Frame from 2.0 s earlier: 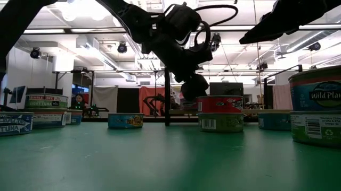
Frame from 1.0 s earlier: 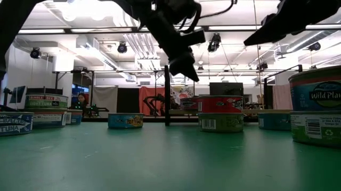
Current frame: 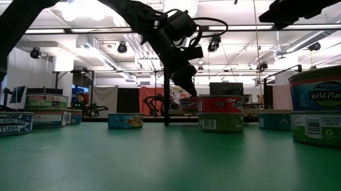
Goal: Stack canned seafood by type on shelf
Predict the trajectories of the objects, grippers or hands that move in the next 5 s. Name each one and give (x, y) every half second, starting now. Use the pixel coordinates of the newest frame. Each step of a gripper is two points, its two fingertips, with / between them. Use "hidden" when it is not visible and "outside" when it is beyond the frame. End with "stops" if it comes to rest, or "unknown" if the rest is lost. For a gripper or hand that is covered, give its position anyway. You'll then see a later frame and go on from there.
robot's left gripper: (195, 93)/(195, 93) (201, 77)/(201, 77) (191, 34)/(191, 34) (155, 17)/(155, 17) (148, 6)/(148, 6) (133, 13)/(133, 13) (128, 8)/(128, 8) stops
robot's right gripper: (261, 19)/(261, 19) (258, 21)/(258, 21) (243, 34)/(243, 34) (212, 66)/(212, 66) (196, 85)/(196, 86) (197, 95)/(197, 95) (196, 99)/(196, 99) (198, 100)/(198, 100) (200, 99)/(200, 99) (201, 92)/(201, 92) (199, 99)/(199, 99)

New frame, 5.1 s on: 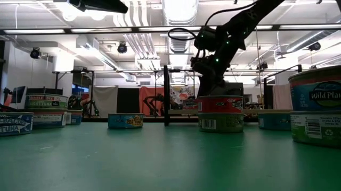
robot's right gripper: (198, 100)/(198, 100) (192, 97)/(192, 97) (194, 98)/(194, 98) (192, 102)/(192, 102) (193, 102)/(193, 102) (194, 101)/(194, 101) (194, 100)/(194, 100) (197, 87)/(197, 87) (199, 98)/(199, 98) (196, 101)/(196, 101) (194, 100)/(194, 100)

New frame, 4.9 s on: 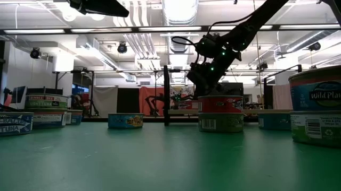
blue albacore tuna can: (4, 124) (4, 124) (4, 124) (4, 124) (4, 124) (4, 124) (4, 124) (17, 125) (31, 126) (34, 126) (34, 126)
robot's left gripper: (128, 14)/(128, 14) (128, 14)/(128, 14) (125, 16)/(125, 16) (99, 40)/(99, 40) (47, 75)/(47, 75) outside outside outside (50, 108)/(50, 108) (41, 87)/(41, 87) (18, 100)/(18, 100)
robot's right gripper: (194, 101)/(194, 101) (194, 83)/(194, 83) (206, 54)/(206, 54) (217, 41)/(217, 41) (217, 41)/(217, 41) (220, 47)/(220, 47) (218, 46)/(218, 47) (221, 53)/(221, 53) (220, 39)/(220, 39) (202, 40)/(202, 40) (178, 33)/(178, 34)

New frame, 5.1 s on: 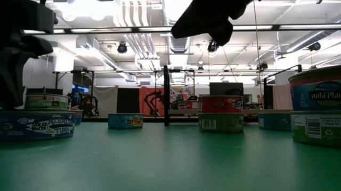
blue albacore tuna can: (34, 126) (34, 126) (40, 127) (42, 127) (42, 127) (42, 127) (42, 127) (44, 126) (43, 122) (42, 118) (42, 114)
robot's left gripper: (15, 107)/(15, 107) (9, 115)/(9, 115) (17, 110)/(17, 110) (31, 104)/(31, 104) (10, 106)/(10, 106) (8, 110)/(8, 110) (8, 111)/(8, 111) (12, 111)/(12, 111) (10, 115)/(10, 115) (0, 117)/(0, 117) (6, 115)/(6, 115)
robot's right gripper: (175, 35)/(175, 36) (171, 52)/(171, 52) (170, 49)/(170, 49) (160, 61)/(160, 61) (146, 51)/(146, 52) (134, 51)/(134, 52) (125, 41)/(132, 50) (112, 40)/(123, 52) (96, 80)/(112, 88) (87, 81)/(107, 96) (80, 70)/(105, 92)

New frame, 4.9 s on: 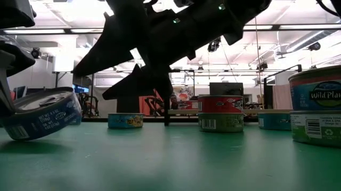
blue albacore tuna can: (42, 114) (43, 112) (43, 110) (46, 108) (56, 98) (110, 55) (175, 13) (214, 8) (233, 16) (219, 7) (214, 3)
robot's left gripper: (6, 115)/(6, 115) (7, 115)/(7, 115) (9, 119)/(9, 119) (15, 121)/(15, 121) (22, 111)/(22, 111) (36, 47)/(36, 47) outside outside outside (187, 1)/outside (198, 15)/outside
robot's right gripper: (81, 73)/(106, 94) (76, 74)/(101, 96) (66, 85)/(91, 107) (32, 94)/(61, 111) (49, 101)/(60, 107) (118, 55)/(124, 61) (186, 5)/(185, 19) outside/(225, 1) (231, 17)/(230, 25) (218, 5)/(217, 15) outside/(212, 9)

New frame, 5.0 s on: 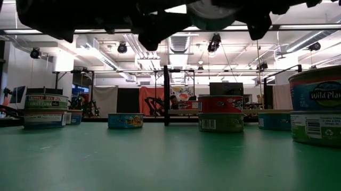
blue albacore tuna can: (214, 3) (214, 5) (213, 9) (213, 12) (201, 12) (173, 7) (173, 14) (174, 19) (178, 26) (184, 31) (188, 31)
robot's left gripper: (198, 15)/outside (207, 19)/outside (209, 14)/(211, 3) (208, 14)/(210, 2) (194, 21)/(195, 9) (171, 19)/(169, 5) (170, 27)/(168, 10) (170, 29)/(169, 13) (171, 40)/(170, 24) (181, 39)/(181, 23) (182, 41)/(182, 25)
robot's right gripper: outside/(212, 9) outside/(211, 9) (213, 2)/(211, 12) outside/(211, 17) outside/(212, 9) outside/(214, 2) outside outside outside outside/(222, 3) outside/(223, 8)

